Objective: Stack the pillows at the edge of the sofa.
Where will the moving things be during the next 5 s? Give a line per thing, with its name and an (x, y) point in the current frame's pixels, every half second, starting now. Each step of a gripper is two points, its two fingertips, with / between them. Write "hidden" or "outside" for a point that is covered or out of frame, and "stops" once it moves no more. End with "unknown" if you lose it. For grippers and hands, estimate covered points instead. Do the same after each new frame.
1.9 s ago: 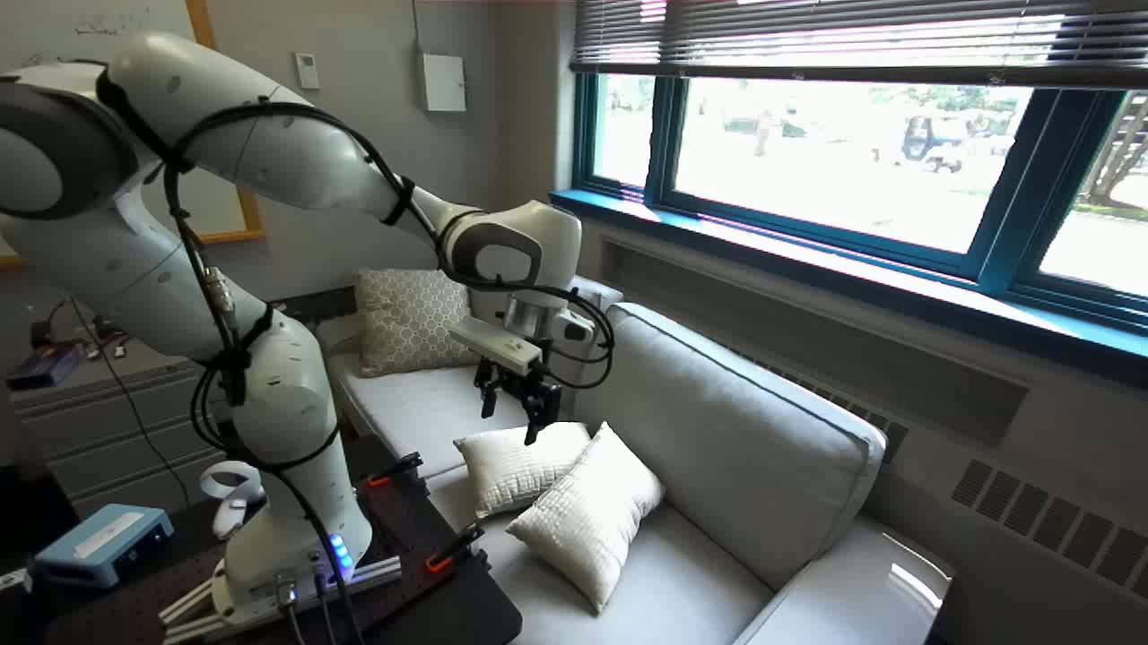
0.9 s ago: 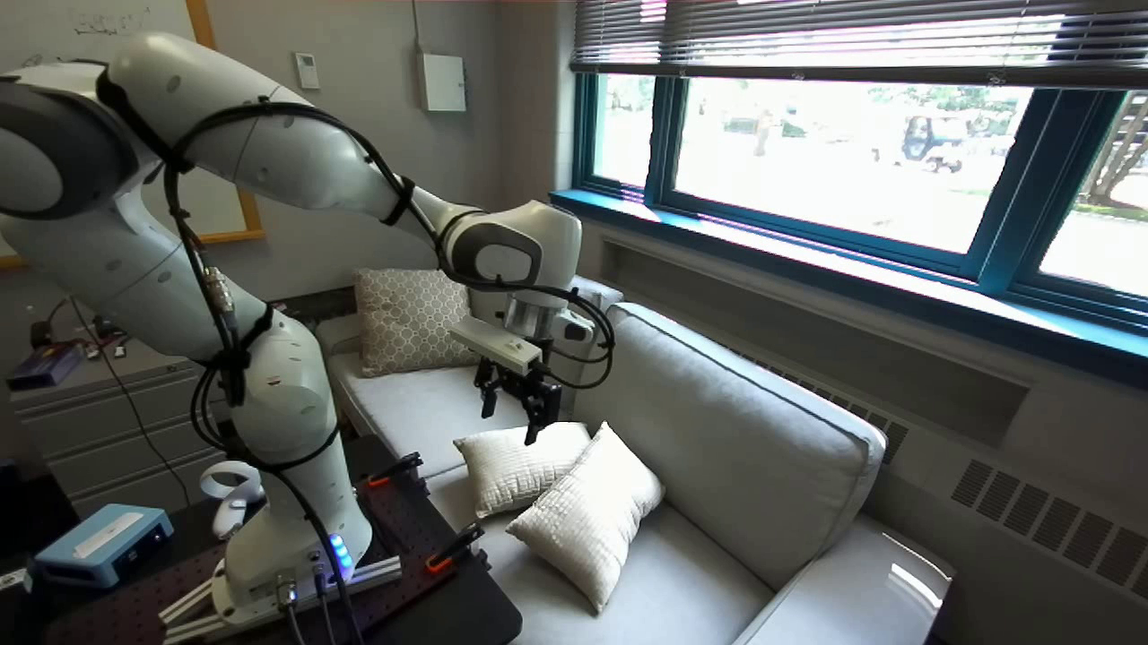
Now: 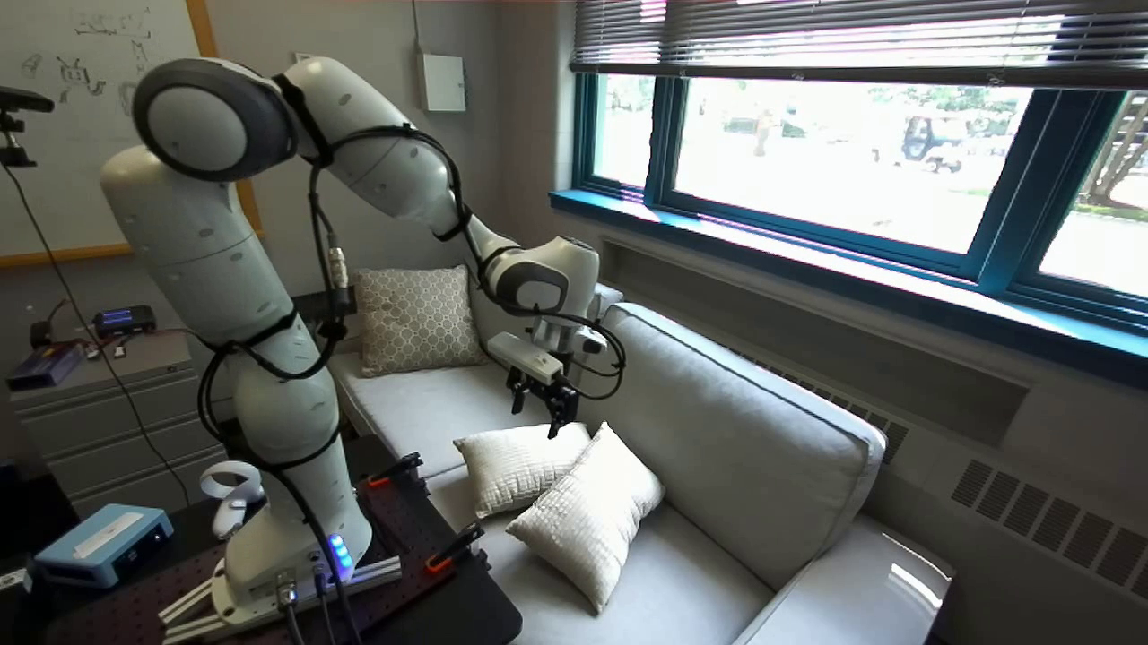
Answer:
gripper: (551, 437)/(518, 414) (566, 422)/(534, 404) (566, 425)/(533, 407) (580, 430)/(550, 412) (586, 443)/(562, 423) (592, 442)/(571, 424) (591, 445)/(570, 428) (595, 446)/(575, 429) (596, 462)/(576, 444) (601, 479)/(584, 462) (611, 494)/(600, 485)

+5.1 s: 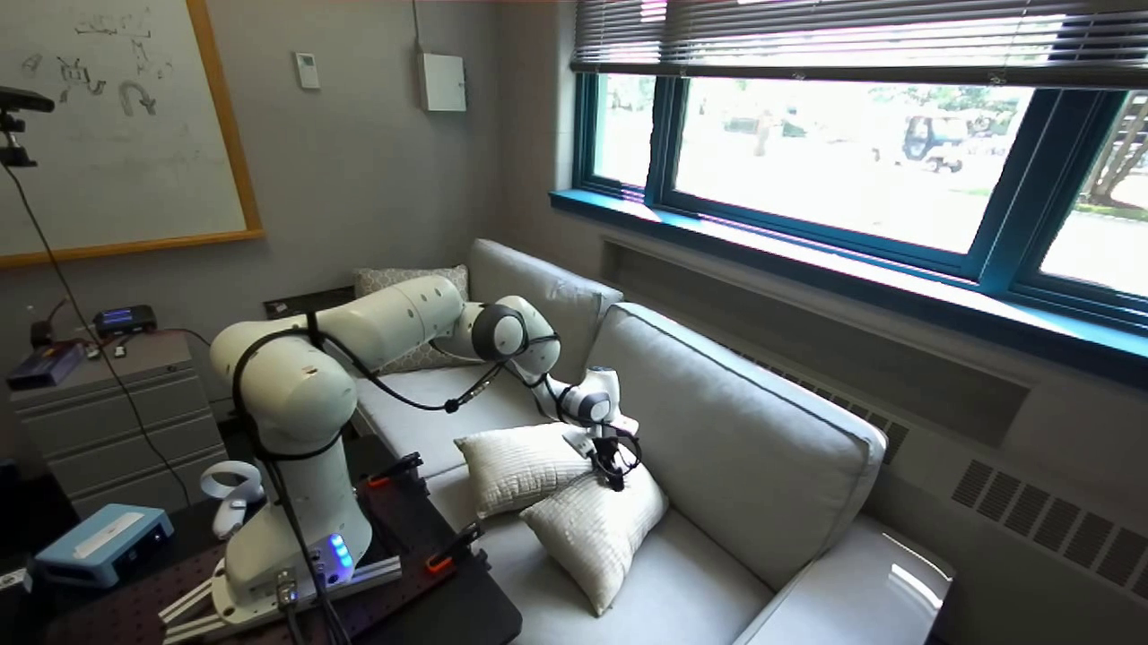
white ribbed pillow: (599, 523) (616, 532) (633, 540) (643, 551) (628, 545) (626, 555) (638, 572) (651, 585) (662, 597) (665, 599) (689, 614)
gripper: (612, 494)/(604, 486) (625, 497)/(625, 497) (655, 517)/(655, 517) (671, 532)/(671, 532) (652, 499)/(652, 499) (640, 500)/(640, 500) (653, 535)/(652, 534) (693, 571)/(692, 570) (703, 579)/(702, 579) (704, 574)/(703, 574) (715, 587)/(714, 587)

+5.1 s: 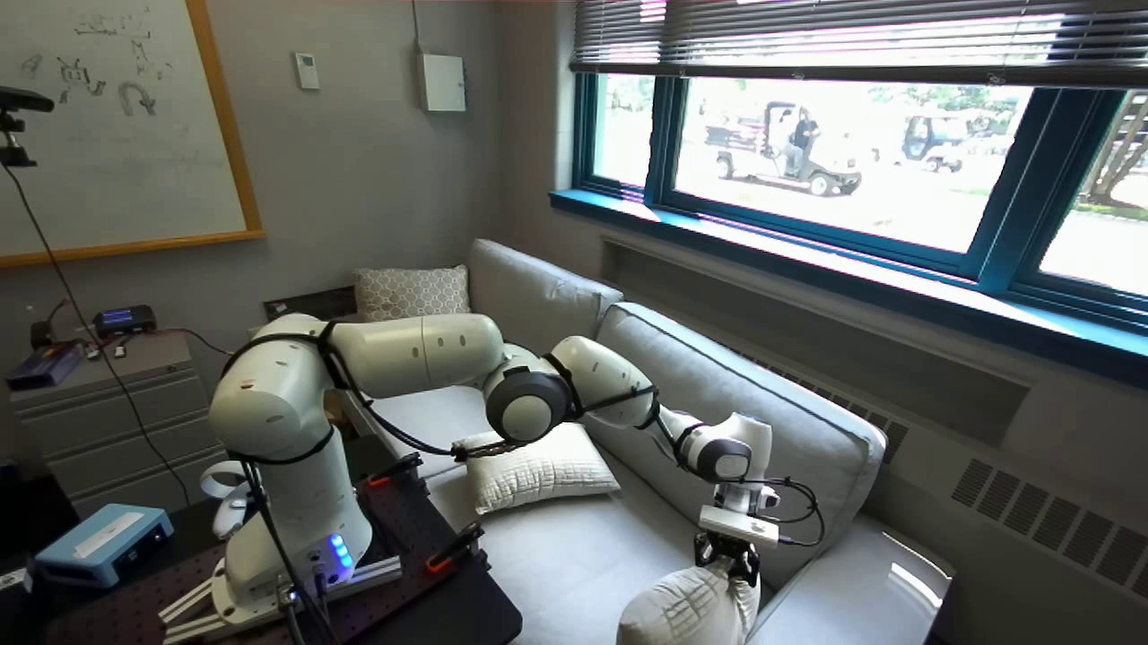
white ribbed pillow: (692, 616) (724, 620) (733, 619) (707, 607) (652, 568) (648, 562) (656, 583) stops
gripper: (720, 593)/(720, 592) (774, 624)/(765, 622) (807, 615)/(767, 605) (845, 602)/(792, 588) (852, 547)/(804, 538) (776, 482)/(738, 473) (691, 453)/(660, 444) (691, 454)/(661, 444) (670, 471)/(643, 459) (661, 505)/(638, 493) (663, 515)/(642, 510)

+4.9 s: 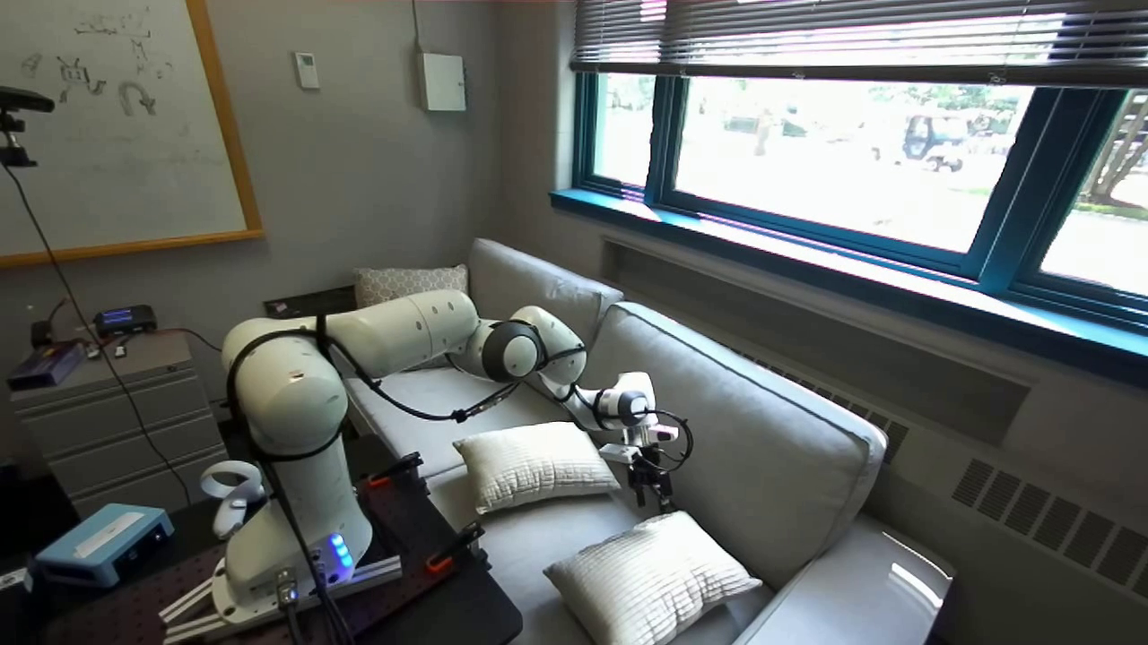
white ribbed pillow: (651, 580) (651, 580) (651, 580) (651, 580) (651, 580) (649, 577) (647, 572) (644, 567) (645, 569) (657, 586) (667, 599)
gripper: (665, 513)/(644, 506) (658, 522)/(636, 514) (661, 518)/(640, 511) (644, 531)/(624, 518) (628, 556)/(608, 545) (648, 585)/(638, 582) (644, 586)/(643, 586) (626, 536)/(625, 535) (637, 522)/(637, 522) (660, 565)/(660, 565) (692, 576)/(691, 575)

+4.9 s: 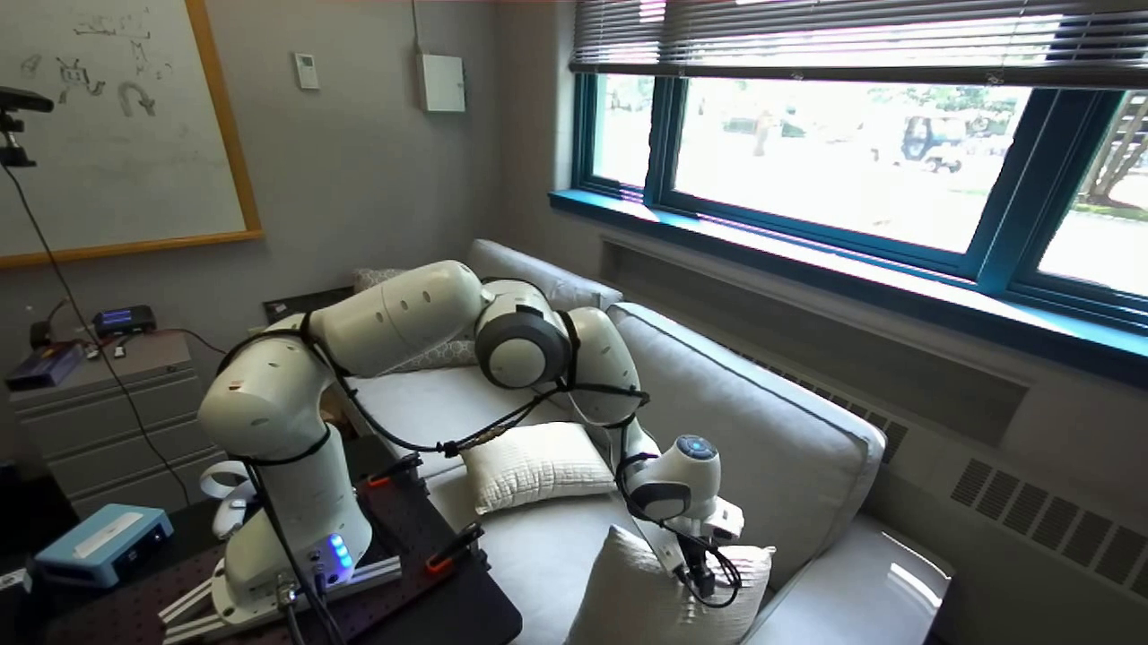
white ribbed pillow: (667, 602) (662, 583) (656, 564) (651, 547) (650, 549) (650, 551) (648, 553) (648, 555) (655, 544) (684, 530) (705, 531)
gripper: (690, 588)/(689, 587) (677, 473)/(676, 473) (642, 428)/(640, 427) (646, 445)/(632, 438) (648, 480)/(625, 458) (650, 527)/(637, 499) (640, 547)/(640, 517) (634, 558)/(637, 541) (654, 516)/(654, 516) (689, 461)/(689, 460) (704, 433)/(704, 432)

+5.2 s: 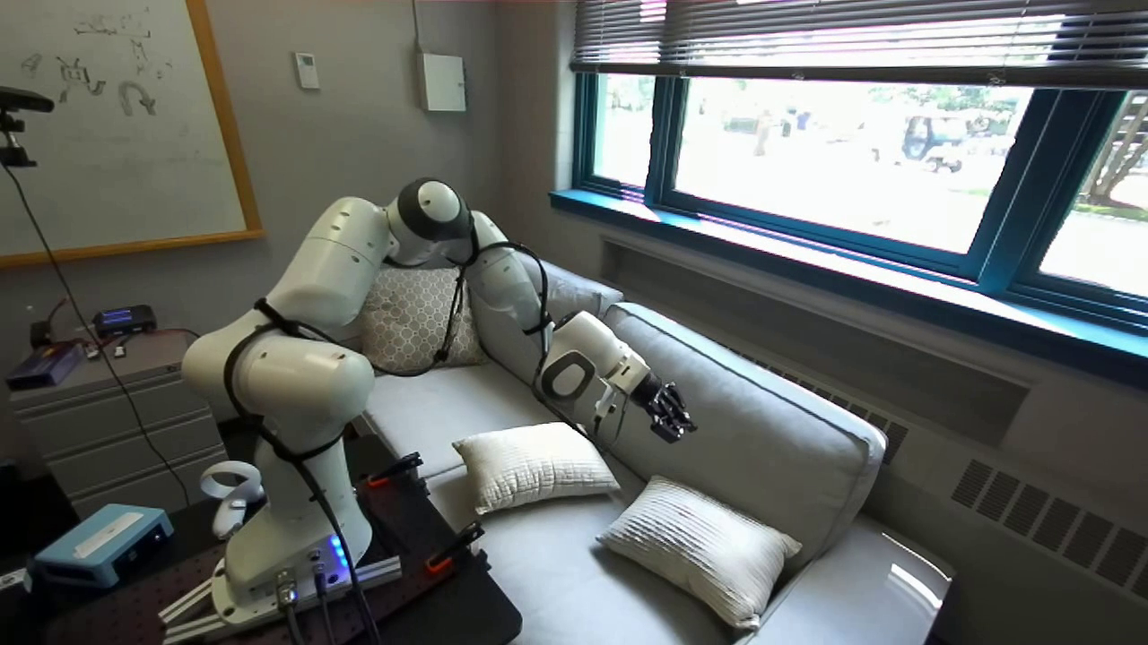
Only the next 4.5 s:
gripper: (695, 431)/(695, 429) (670, 421)/(671, 411) (657, 431)/(658, 411) (656, 467)/(661, 438) (652, 498)/(666, 473) (656, 503)/(670, 478) (652, 515)/(670, 491) (654, 521)/(674, 499) (661, 527)/(678, 509) (670, 531)/(677, 524)

